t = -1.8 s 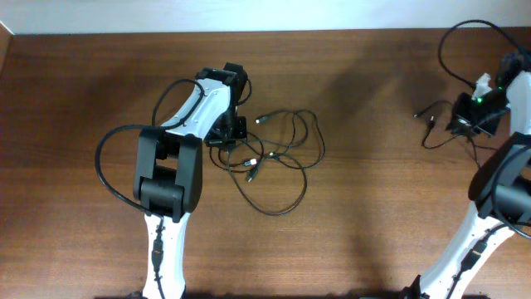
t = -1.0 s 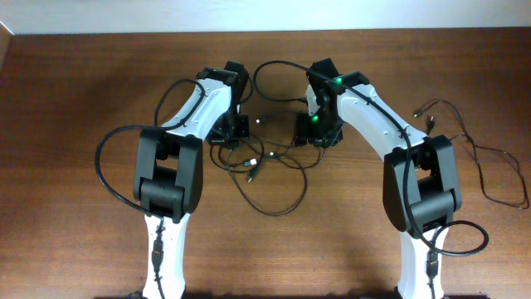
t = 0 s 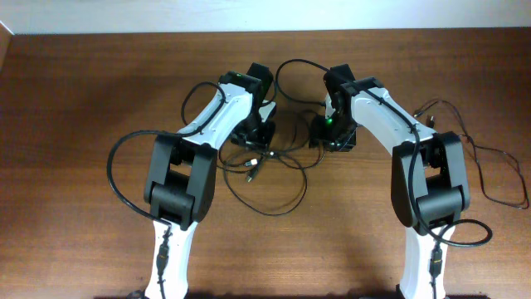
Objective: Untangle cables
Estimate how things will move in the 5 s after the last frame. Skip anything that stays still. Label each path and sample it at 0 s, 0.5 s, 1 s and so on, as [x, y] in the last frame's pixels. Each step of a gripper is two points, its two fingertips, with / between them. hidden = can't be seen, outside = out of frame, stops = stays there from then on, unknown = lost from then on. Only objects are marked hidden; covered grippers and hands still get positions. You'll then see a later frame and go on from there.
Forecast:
thick black USB cable: [272, 164] [272, 166] [274, 166] [276, 164] [265, 160] [259, 158] [259, 158] [259, 158] [259, 158] [267, 156] [269, 159]
thin black USB cable: [272, 147] [273, 147] [276, 146] [281, 143] [285, 142] [283, 146] [290, 155] [295, 159] [295, 159] [329, 171] [341, 178]
robot's left gripper: [250, 148]/[266, 152] [251, 153]/[259, 156] [256, 149]/[256, 149] [259, 147]/[259, 147] [224, 136]/[224, 136] [195, 137]/[198, 137] [194, 137]/[199, 137] stops
robot's right gripper: [310, 145]/[328, 149] [310, 145]/[329, 149] [312, 151]/[329, 154] [331, 141]/[331, 141] [336, 141]/[336, 141] [322, 152]/[323, 152] [315, 158]/[330, 157] [264, 137]/[284, 131] [265, 140]/[278, 134] [318, 146]/[328, 142] [332, 149]/[335, 149]

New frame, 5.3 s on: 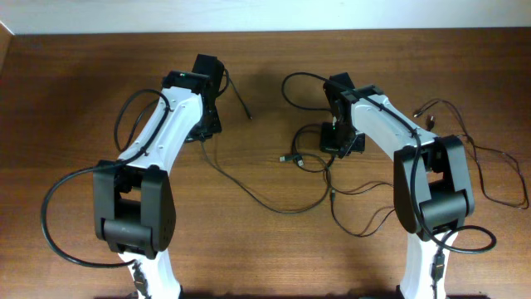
thick black USB cable: [269, 160] [261, 162] [265, 169] [265, 170] [265, 171] [265, 171] [296, 132] [331, 132] [366, 182] [372, 187] [373, 188]
thin black USB cable: [344, 181] [354, 166] [343, 201] [338, 208] [335, 209] [332, 209] [389, 115] [426, 90] [434, 150] [449, 130] [427, 146]
robot's right gripper: [335, 154]/[335, 154] [364, 99]/[365, 99] [488, 114]/[489, 114] [379, 162]/[380, 162] [329, 198]/[367, 196] [325, 235]/[325, 235] [333, 100]/[333, 100] outside outside outside [506, 124]/[508, 126]

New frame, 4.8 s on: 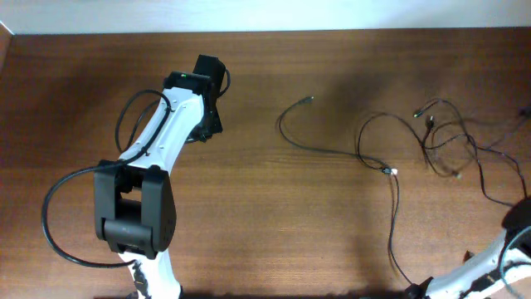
thick black USB cable: [373, 188] [373, 188] [373, 188] [373, 188] [373, 188] [373, 188] [373, 188] [371, 188] [324, 120] [299, 145] [293, 174]
thin black USB cable: [427, 145] [427, 148] [431, 151] [440, 153] [447, 153] [458, 155] [461, 160] stops
robot's right gripper: [522, 108]/[522, 108] [472, 109]/[505, 138] [468, 113]/[500, 132] [356, 140]/[374, 144] [347, 153]/[347, 153] [413, 123]/[413, 123] [419, 151]/[451, 174] [385, 186]/[386, 186] [378, 62]/[378, 62] [331, 141]/[332, 141] [337, 204]/[348, 206]

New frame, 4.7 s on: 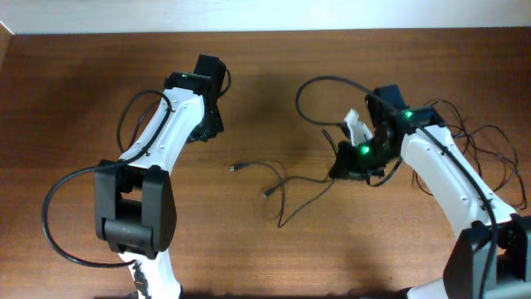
thick black USB cable: [295, 179] [291, 171] [286, 162] [282, 153] [282, 149] [292, 144] [346, 114] [376, 124] [384, 130] stops
robot's left gripper: [191, 138]/[201, 136] [191, 138]/[201, 136] [191, 138]/[201, 136] [191, 138]/[201, 136] [191, 138]/[201, 136] [191, 138]/[202, 136] [192, 138]/[202, 136] [192, 137]/[202, 135] [178, 141]/[216, 132] [178, 141]/[216, 132] [182, 122]/[229, 113]
robot's right gripper: [331, 175]/[332, 176] [338, 209]/[376, 213] [301, 161]/[327, 156] [274, 162]/[308, 161] [274, 169]/[284, 165] [280, 171]/[281, 171] [352, 84]/[352, 84] [384, 94]/[419, 100] [380, 99]/[420, 105] stops

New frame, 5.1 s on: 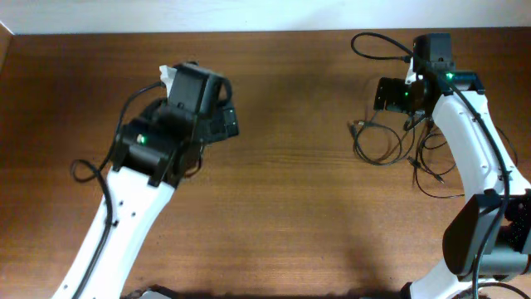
robot's left gripper: [176, 122]/[223, 111] [180, 162]/[219, 156] [164, 194]/[200, 186] [151, 185]/[193, 181] stops
robot's right gripper: [380, 99]/[420, 105] [380, 99]/[420, 106] [380, 99]/[420, 106] [380, 99]/[420, 106] [380, 99]/[420, 106] [426, 69]/[479, 80] [459, 128]/[523, 139] [454, 201]/[516, 211] [413, 194]/[463, 194] [402, 170]/[449, 167] [376, 183]/[419, 177]

